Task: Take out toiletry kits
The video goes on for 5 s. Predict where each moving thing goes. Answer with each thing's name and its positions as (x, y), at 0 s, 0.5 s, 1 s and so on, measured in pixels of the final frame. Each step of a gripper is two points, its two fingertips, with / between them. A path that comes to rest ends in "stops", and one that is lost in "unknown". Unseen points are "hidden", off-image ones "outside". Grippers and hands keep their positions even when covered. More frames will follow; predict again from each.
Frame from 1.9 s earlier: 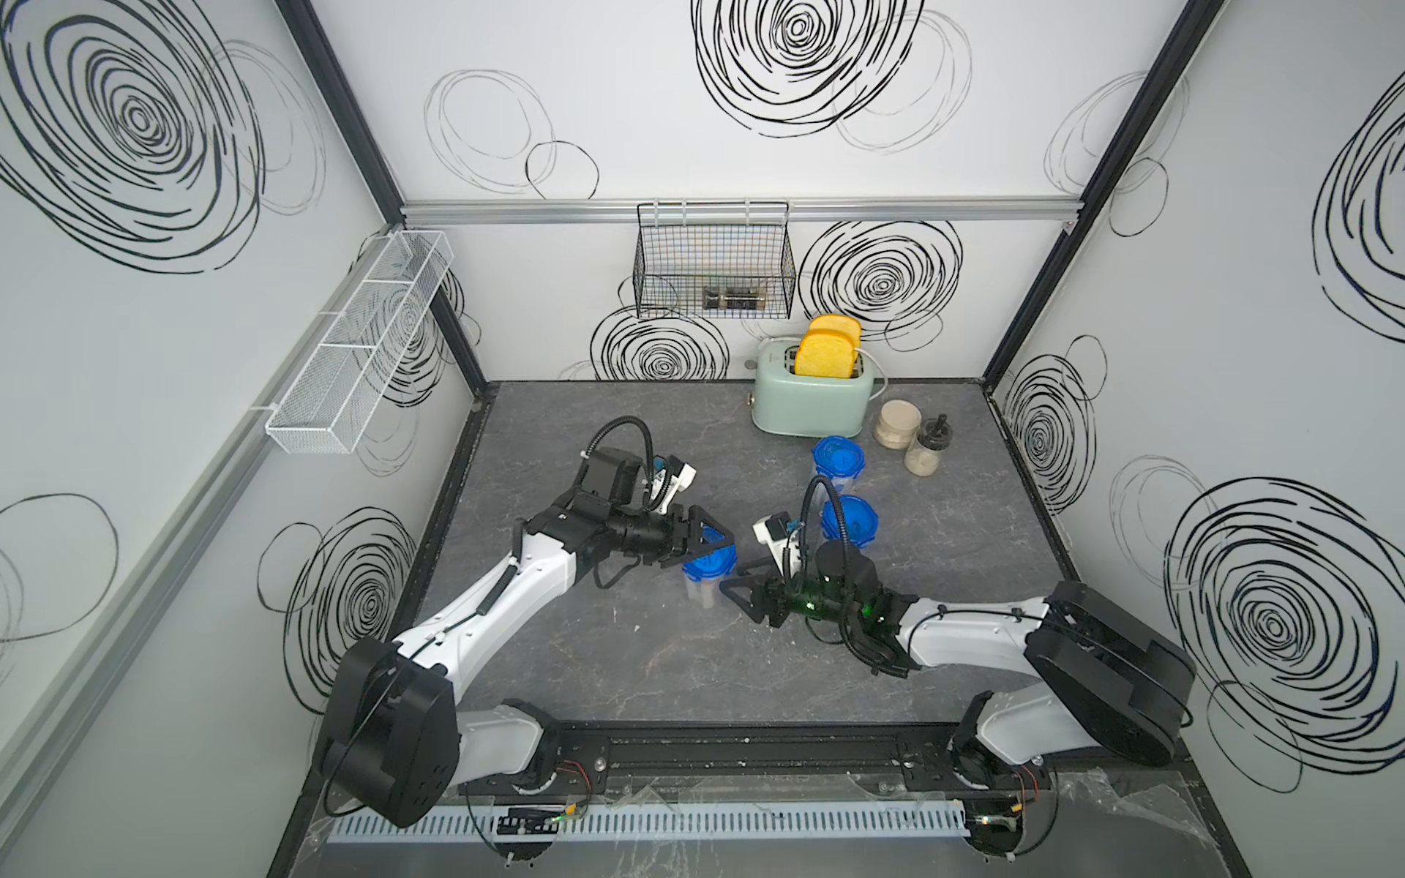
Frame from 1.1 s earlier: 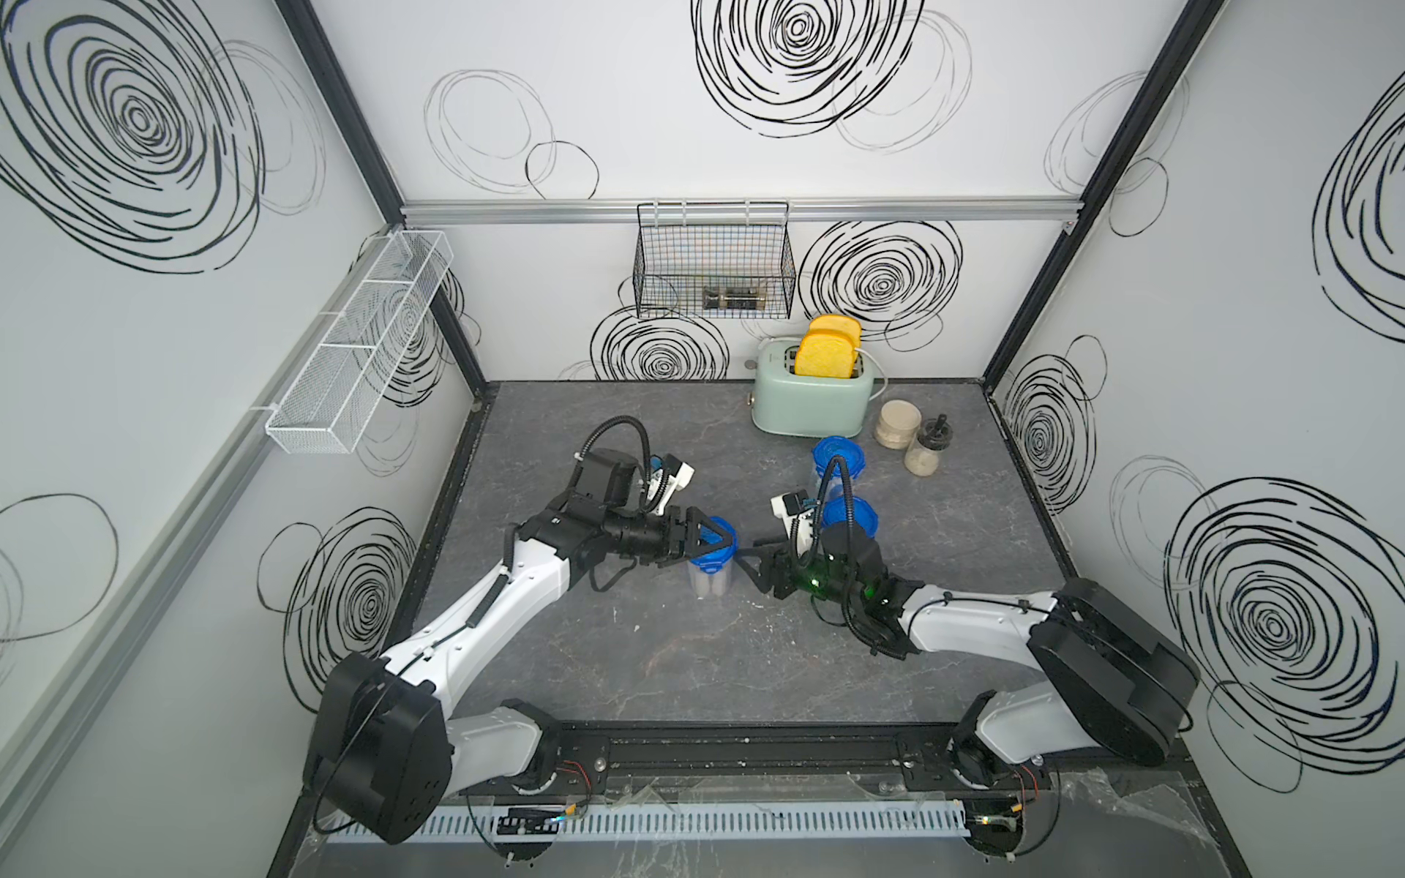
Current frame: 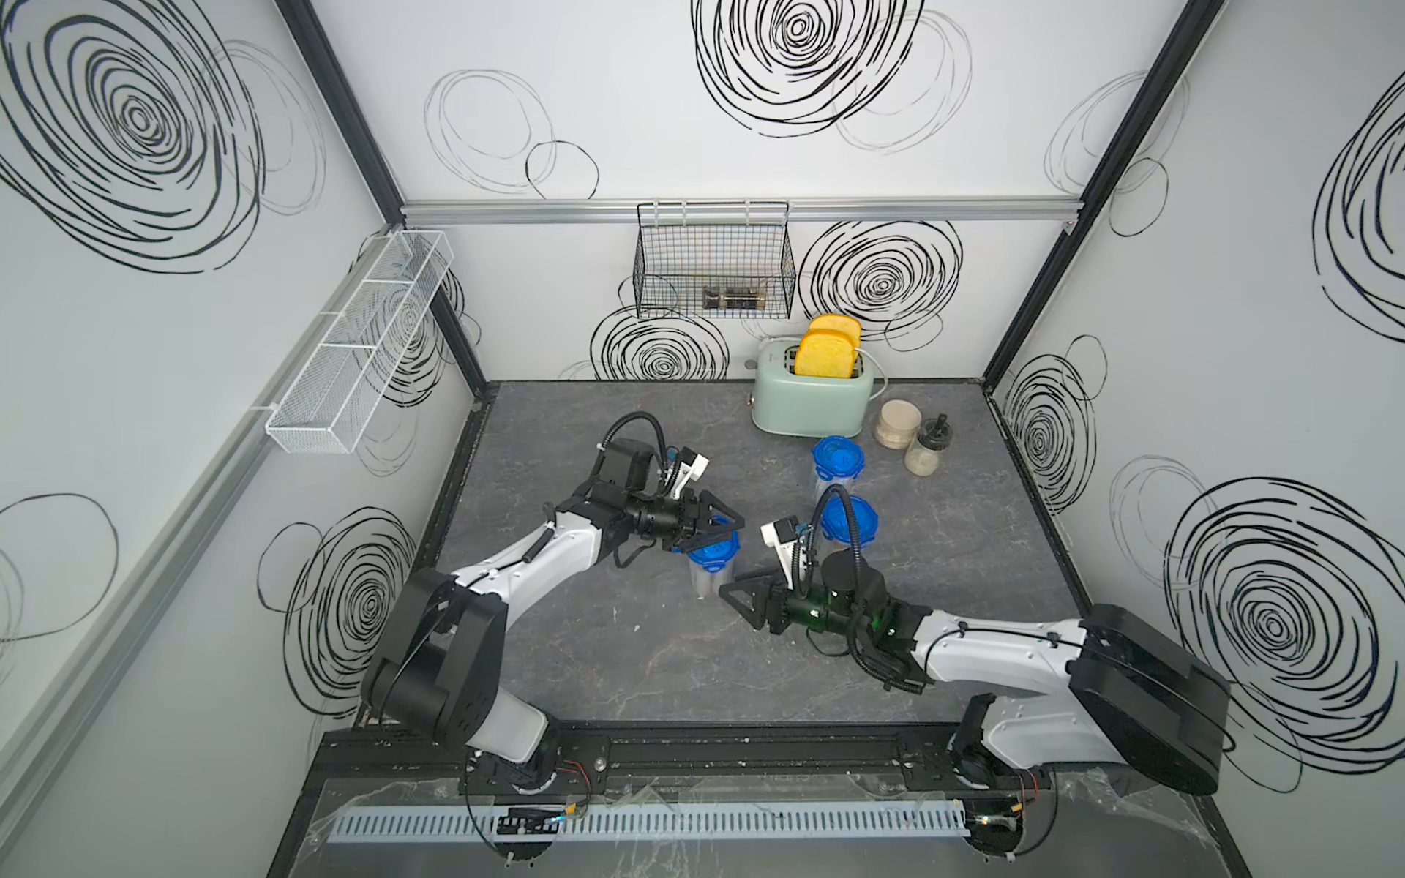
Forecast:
left gripper: (744, 522)/(724, 538) (744, 522)/(724, 538) (744, 520)/(724, 536) (741, 519)/(724, 535) (739, 518)/(722, 533) (738, 518)/(720, 533) (738, 518)/(720, 533) (740, 518)/(722, 533) (720, 503)/(707, 520) (689, 531)/(683, 542) (699, 533)/(691, 545)
right gripper: (718, 590)/(733, 577) (705, 584)/(720, 571) (705, 579)/(720, 566) (704, 583)/(717, 569) (702, 585)/(715, 569) (700, 587)/(713, 569) (700, 590)/(709, 570) (696, 599)/(696, 575) (729, 558)/(740, 533) (729, 542)/(742, 527) (707, 583)/(720, 563)

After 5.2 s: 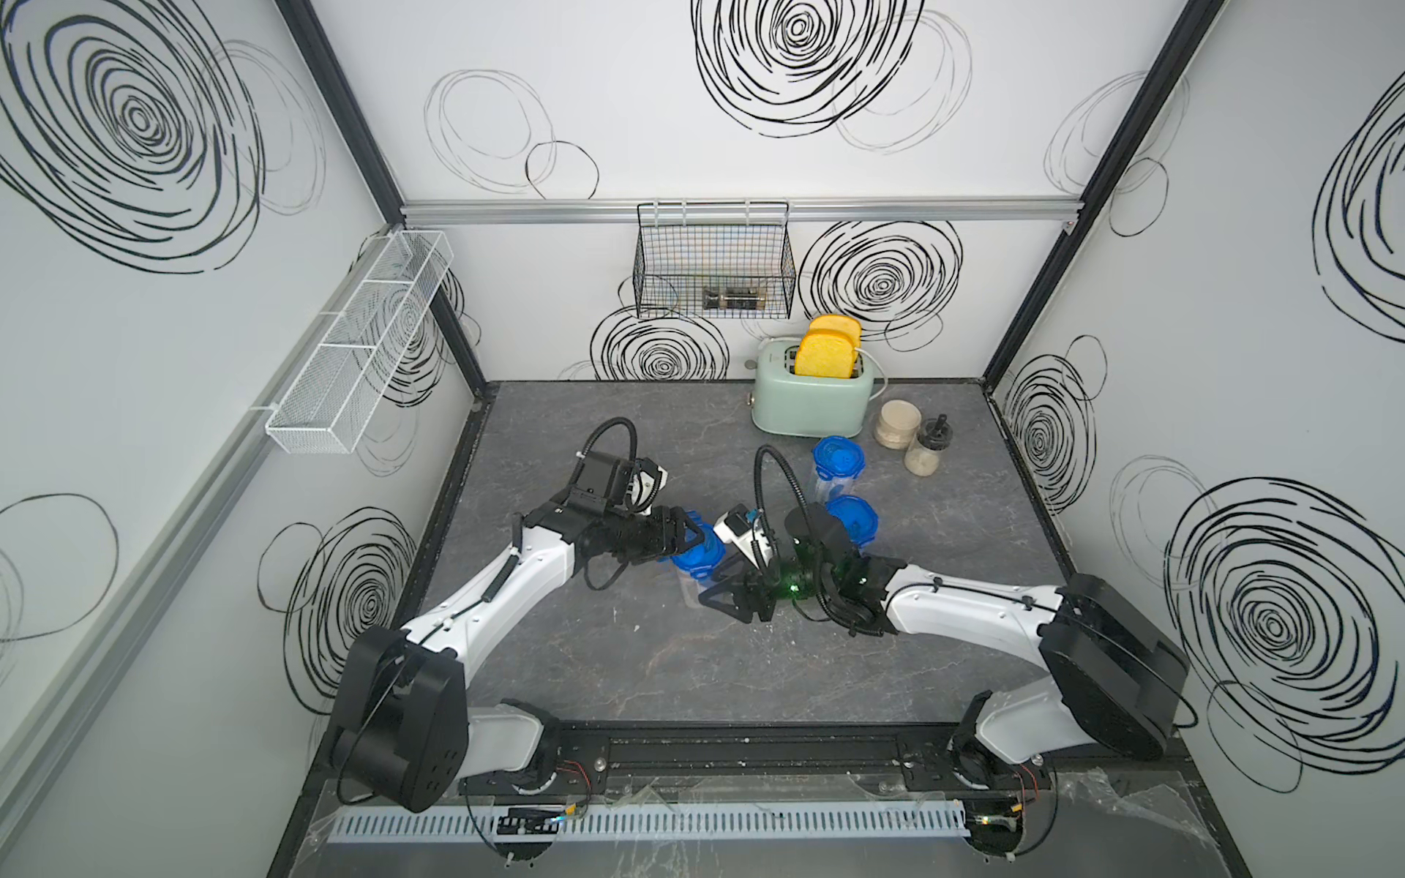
left gripper: (702, 533)/(694, 547) (693, 522)/(684, 538) (698, 523)/(684, 539) (731, 540)/(713, 553) (731, 539)/(713, 553) stops
right gripper: (698, 599)/(711, 577) (701, 615)/(714, 587) (722, 614)/(733, 586) (723, 612)/(735, 587) (704, 611)/(719, 590) (685, 610)/(702, 593) (679, 612)/(696, 596) (676, 614)/(694, 597) (678, 616)/(694, 599) (672, 613)/(689, 596) (665, 609)/(684, 593)

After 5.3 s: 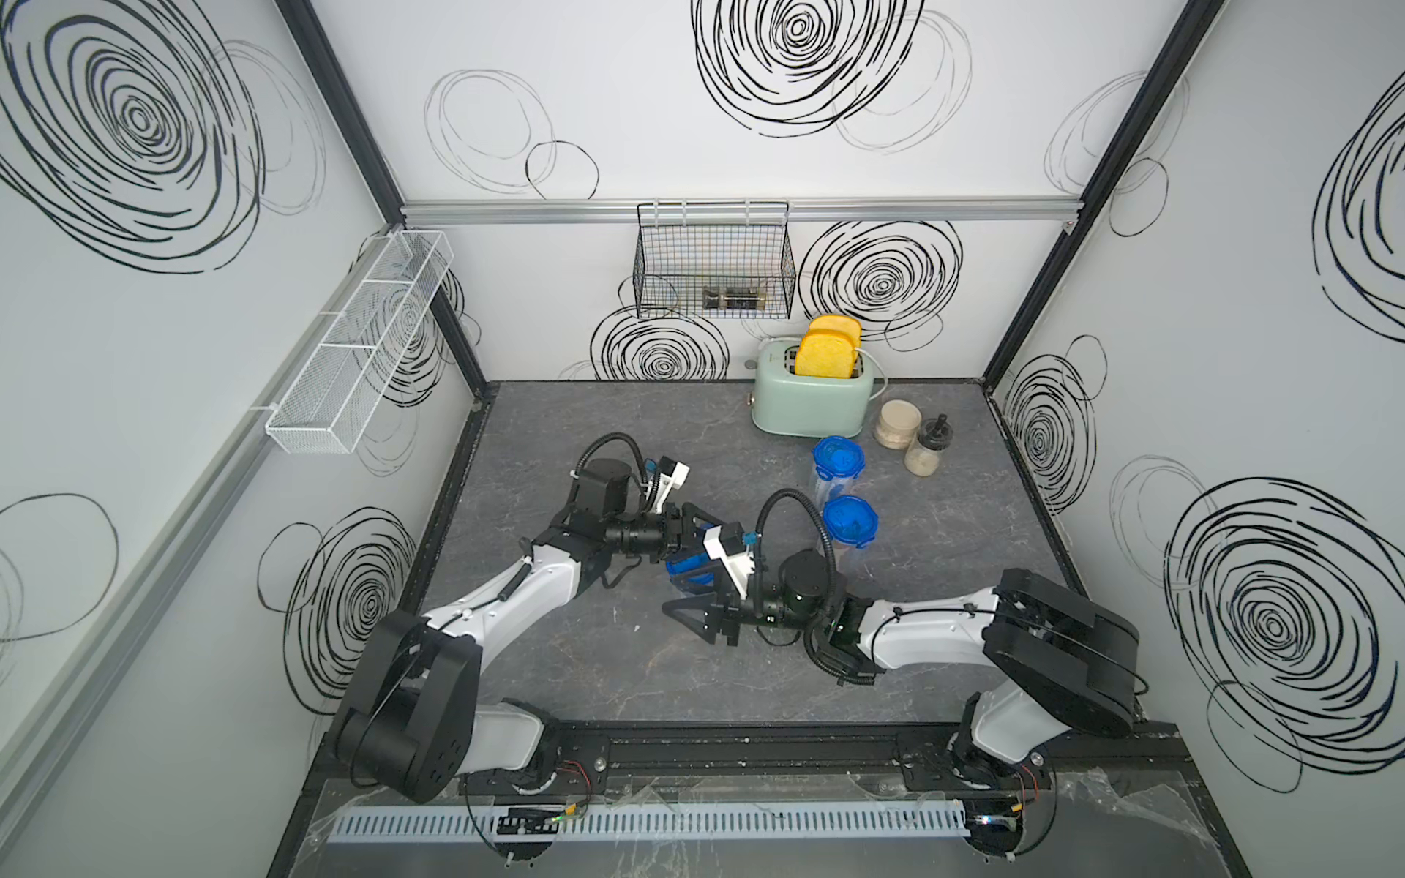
right gripper: (661, 606)/(681, 590) (698, 628)/(707, 597) (713, 586)/(731, 566) (716, 577)/(733, 557) (725, 572)/(742, 551) (727, 596)/(743, 571) (717, 608)/(734, 583) (700, 608)/(717, 589) (692, 601)/(708, 584) stops

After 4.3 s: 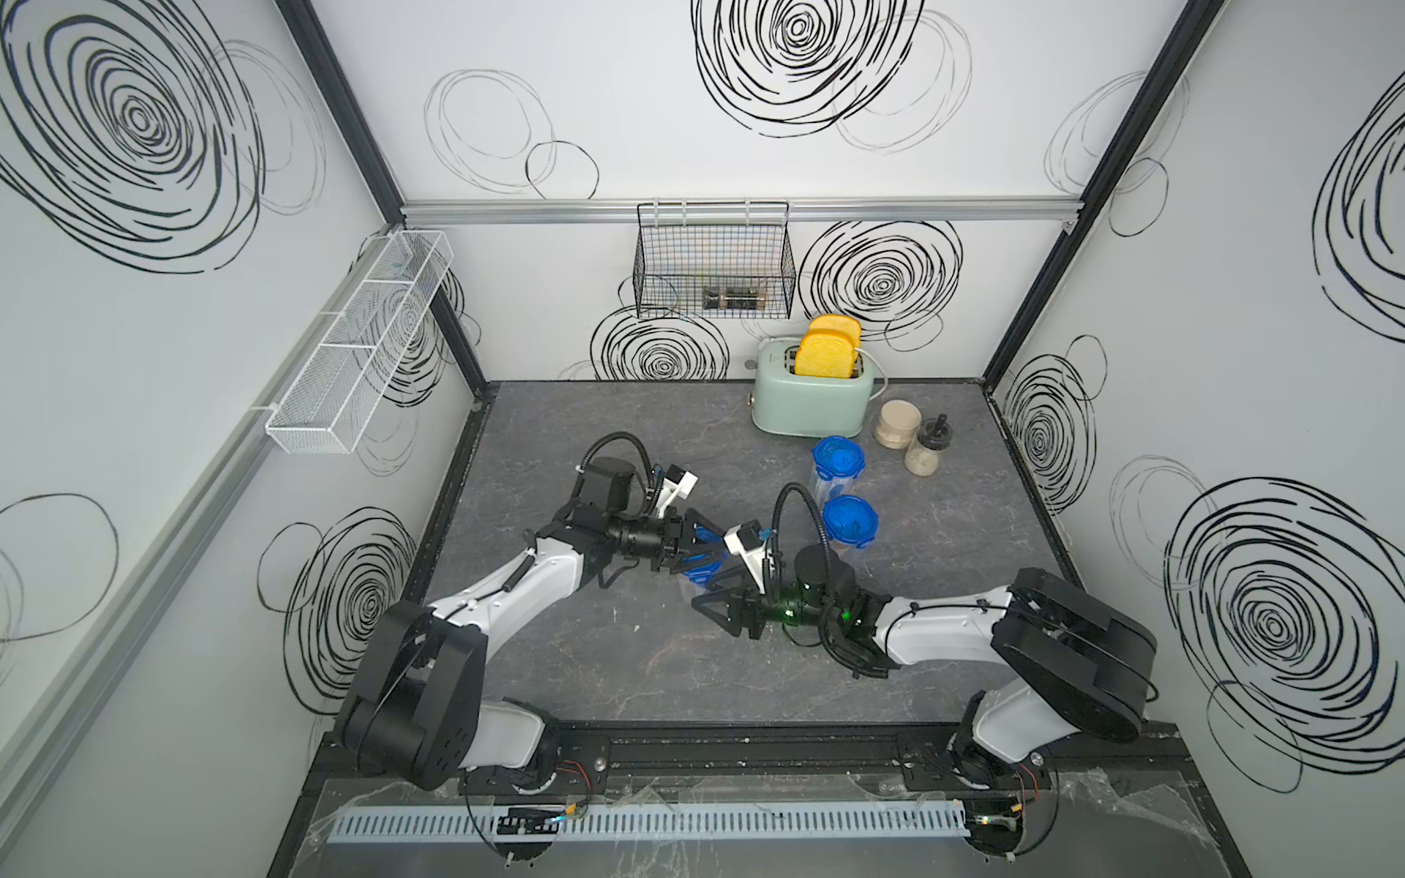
left gripper: (731, 538)/(716, 560) (728, 536)/(713, 560) (724, 537)/(711, 561) (722, 540)/(711, 564) (724, 541)/(713, 566) (724, 542)/(716, 566) (729, 540)/(716, 564) (678, 498)/(652, 522) (687, 529)/(672, 547) (678, 542)/(674, 549) (692, 540)/(687, 547)
right gripper: (692, 601)/(707, 584) (693, 606)/(704, 584) (692, 609)/(702, 585) (693, 615)/(702, 590) (698, 620)/(704, 593) (702, 623)/(707, 597) (713, 628)/(716, 599) (720, 645)/(713, 612) stops

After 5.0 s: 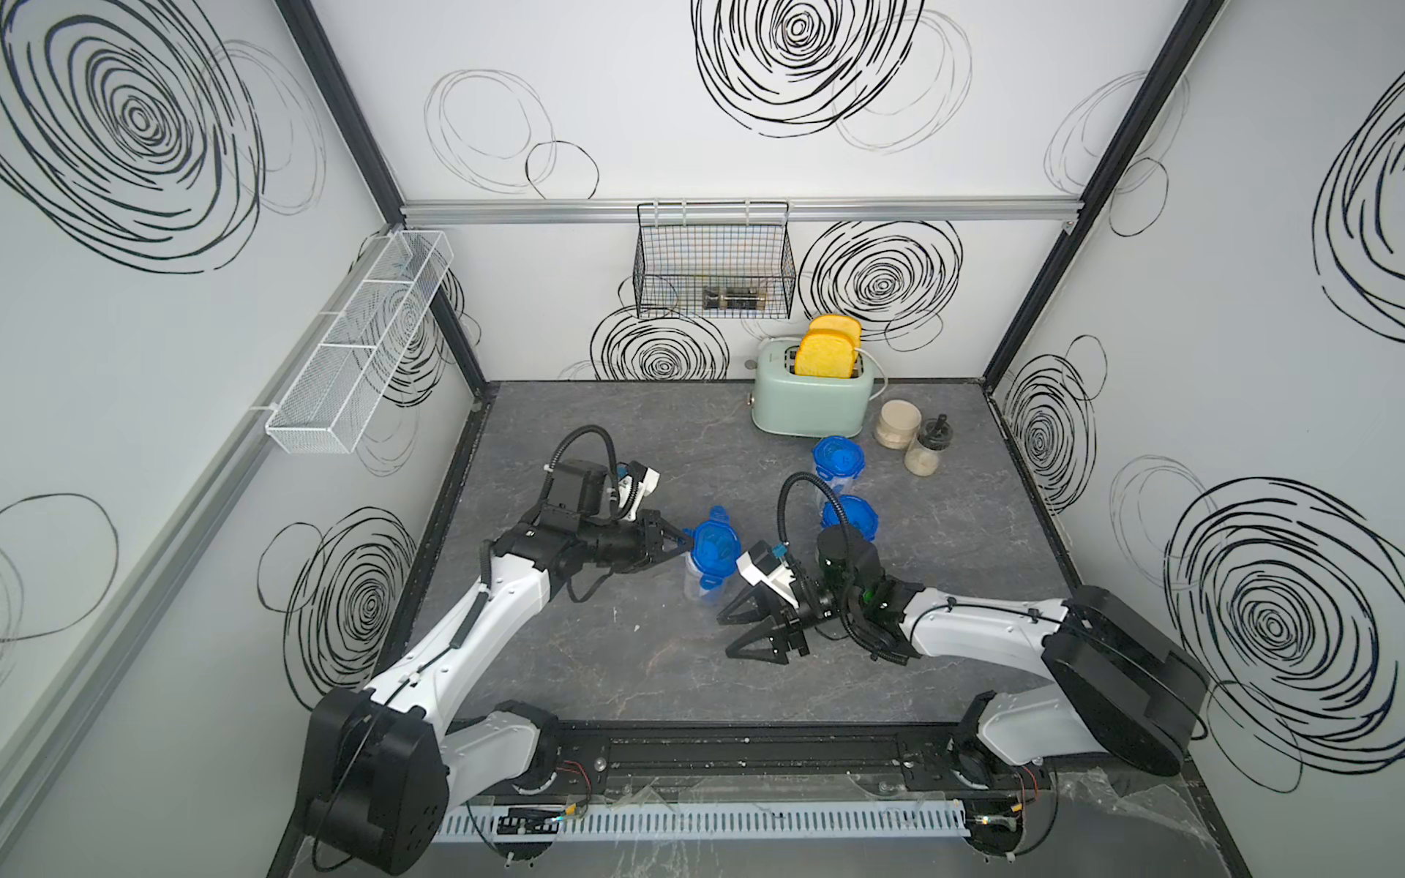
blue snap lid: (713, 547) (718, 540) (717, 536) (675, 550) (599, 608) (547, 665) stops
left gripper: (692, 540)/(687, 547) (698, 534)/(693, 540) (698, 531)/(694, 537) (667, 550)/(661, 556) (606, 605)/(593, 609) (600, 626)/(575, 626) (608, 618)/(581, 622) (623, 564)/(621, 606) (628, 540)/(615, 595) stops
right gripper: (727, 652)/(718, 617) (727, 652)/(719, 617) (728, 653)/(721, 617) (737, 657)/(728, 619) (744, 659)/(735, 619) (755, 662)/(744, 618) (758, 662)/(749, 614) (746, 641)/(755, 579) (722, 630)/(757, 579) (694, 606)/(731, 571) (678, 597)/(720, 571)

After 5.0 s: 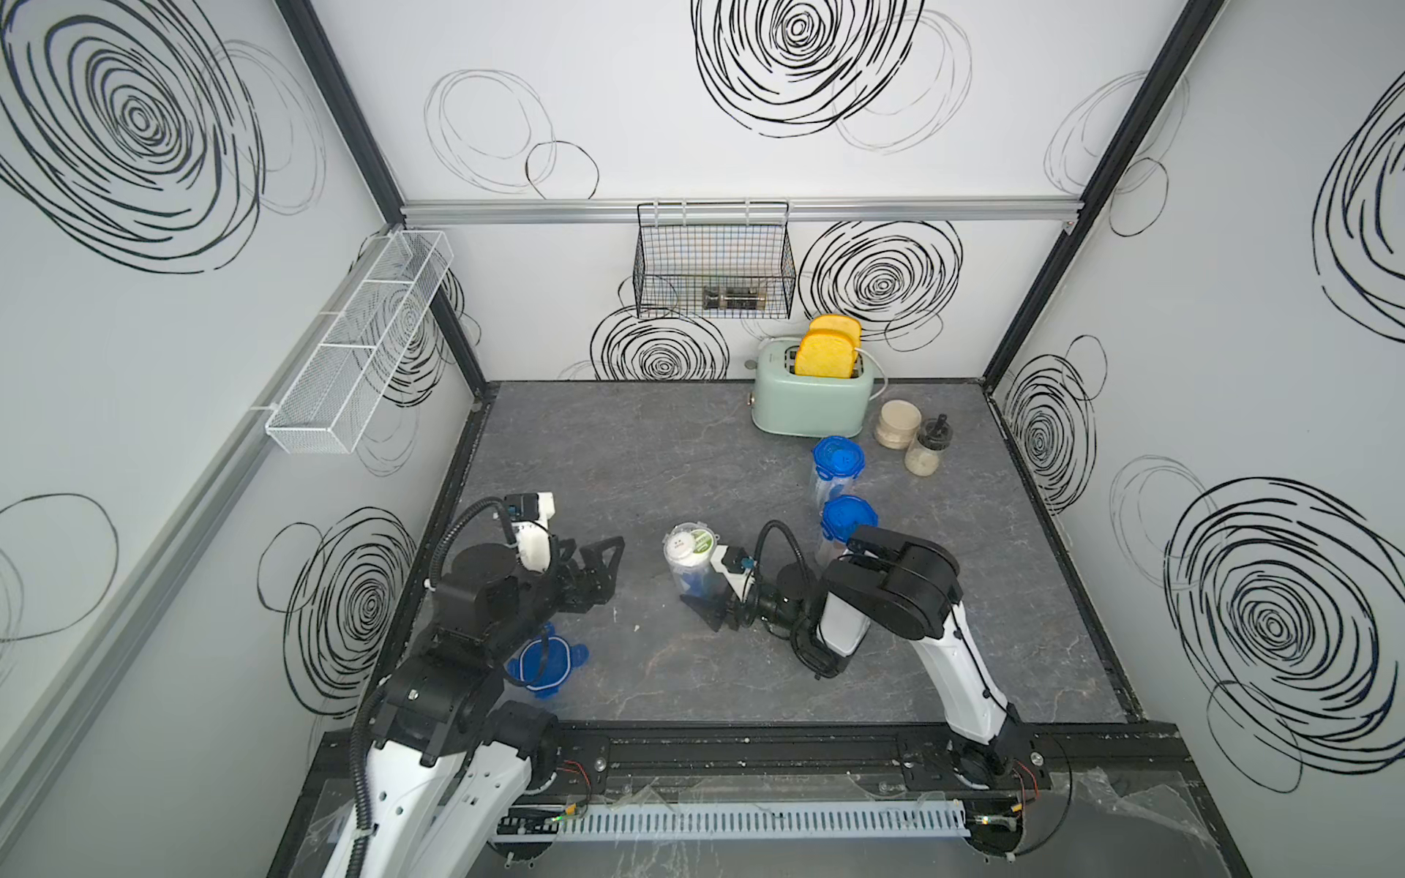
clear plastic container: (694, 562) (680, 566) (663, 574) (634, 599) (625, 610) (618, 617) (612, 623) (605, 629) stops
white toiletry roll: (685, 551) (670, 556) (653, 572) (630, 626) (621, 635) (613, 638) (605, 639) stops
right gripper: (678, 597)/(720, 571) (667, 603)/(707, 573) (649, 609)/(687, 578) (608, 612)/(650, 588) (601, 614)/(641, 597) (606, 623)/(630, 601) (615, 634)/(619, 603) (624, 645)/(608, 605) stops

